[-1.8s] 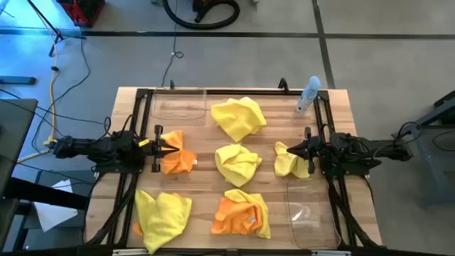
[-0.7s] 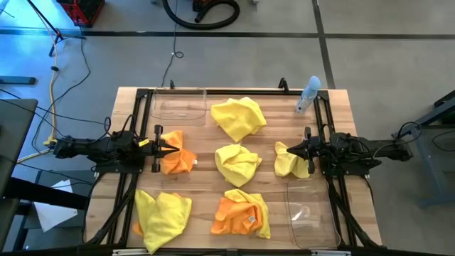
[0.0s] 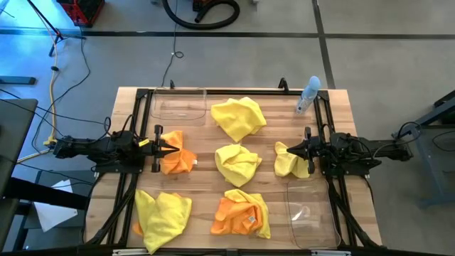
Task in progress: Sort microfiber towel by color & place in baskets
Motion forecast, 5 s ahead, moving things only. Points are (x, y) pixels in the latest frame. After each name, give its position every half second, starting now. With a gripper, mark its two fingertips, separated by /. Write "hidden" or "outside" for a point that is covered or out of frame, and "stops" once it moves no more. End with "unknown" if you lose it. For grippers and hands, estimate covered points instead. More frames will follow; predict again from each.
robot's left gripper: (180, 150)/(180, 150) (180, 150)/(180, 150) (180, 150)/(180, 150) (180, 150)/(180, 150) (179, 150)/(179, 150) (179, 138)/(179, 143) (177, 127)/(178, 133) (187, 117)/(190, 122) (222, 105)/(225, 111) (242, 104)/(243, 110) (237, 104)/(238, 109)

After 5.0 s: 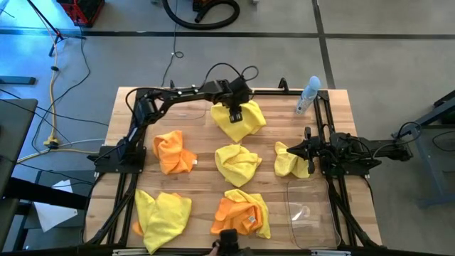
yellow microfiber towel: (238, 119) (237, 113) (230, 107) (201, 103) (173, 98) (180, 104) (186, 108) stops
robot's left gripper: (237, 104)/(238, 109) (234, 103)/(234, 104) (218, 81)/(218, 81) (173, 73)/(173, 73) (171, 81)/(171, 81) (172, 94)/(172, 94) (180, 99)/(180, 99) (177, 104)/(179, 105) (177, 102)/(182, 103) (178, 100)/(183, 101) (181, 110)/(186, 111)

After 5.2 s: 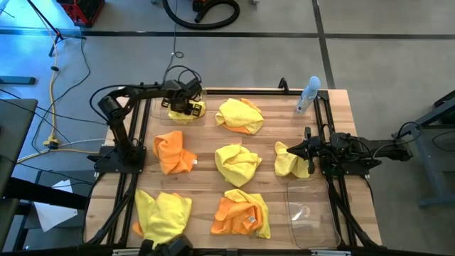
robot's left gripper: (181, 110)/(186, 111) (181, 99)/(186, 101) (194, 110)/(198, 115) (203, 133)/(205, 139) (201, 145)/(202, 151) (198, 148)/(199, 154) (191, 146)/(192, 153) (184, 147)/(184, 154) stops
robot's right gripper: (287, 151)/(287, 151) (287, 151)/(287, 151) (287, 151)/(287, 150) (287, 151)/(287, 151) (287, 151)/(287, 151) (287, 149)/(287, 149) (288, 141)/(288, 141) (276, 137)/(276, 137) (250, 149)/(250, 149) (245, 188)/(245, 188) (247, 211)/(251, 206)

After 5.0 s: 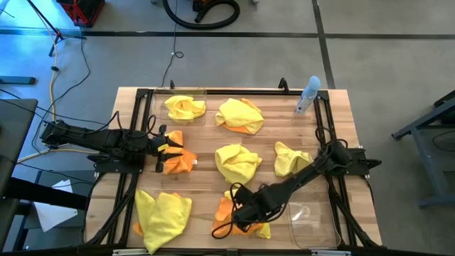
orange microfiber towel: (237, 217) (236, 217) (236, 217) (243, 206) (262, 200) (304, 208) (333, 219) (321, 216) (317, 214) (313, 212) (309, 210)
robot's left gripper: (183, 147)/(183, 154) (183, 147)/(183, 153) (183, 137)/(184, 143) stops
robot's right gripper: (247, 211)/(251, 206) (245, 213)/(248, 205) (244, 208)/(245, 207) (254, 194)/(254, 194) (275, 194)/(275, 194) (327, 213)/(327, 213) (314, 199)/(314, 199) (321, 206)/(321, 206) (308, 213)/(308, 213) (305, 213)/(307, 212) (311, 211)/(318, 209)

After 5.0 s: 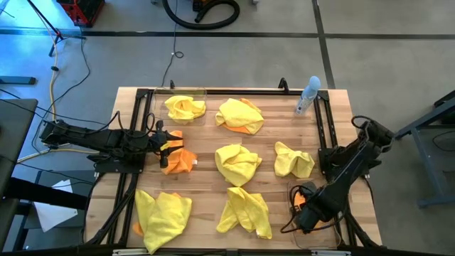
yellow microfiber towel: (237, 164) (237, 164) (237, 164) (237, 164) (237, 164) (237, 164) (237, 164) (232, 157) (195, 110) (190, 98) (183, 102)
robot's left gripper: (183, 139)/(184, 146) (183, 139)/(184, 146) (186, 139)/(187, 145) (196, 139)/(197, 146) (217, 149)/(217, 156) (232, 156)/(233, 162) (224, 151)/(225, 154) (218, 140)/(218, 140) (193, 94)/(193, 94) (180, 71)/(180, 71) (175, 74)/(175, 74)
robot's right gripper: (311, 211)/(318, 209) (275, 178)/(281, 174) (262, 157)/(267, 152) (269, 152)/(273, 147) (277, 159)/(279, 154) (284, 158)/(286, 152) stops

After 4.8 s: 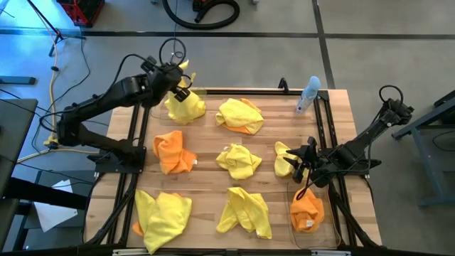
yellow microfiber towel: (183, 100) (183, 105) (179, 110) stops
robot's left gripper: (173, 69)/(173, 69) (177, 84)/(178, 84) (180, 101)/(180, 101) (181, 107)/(185, 109) (184, 110)/(188, 111) (180, 109)/(185, 110) (180, 116)/(185, 117) (180, 108)/(184, 109) (180, 104)/(185, 105) (181, 108)/(185, 109) (183, 104)/(187, 105)

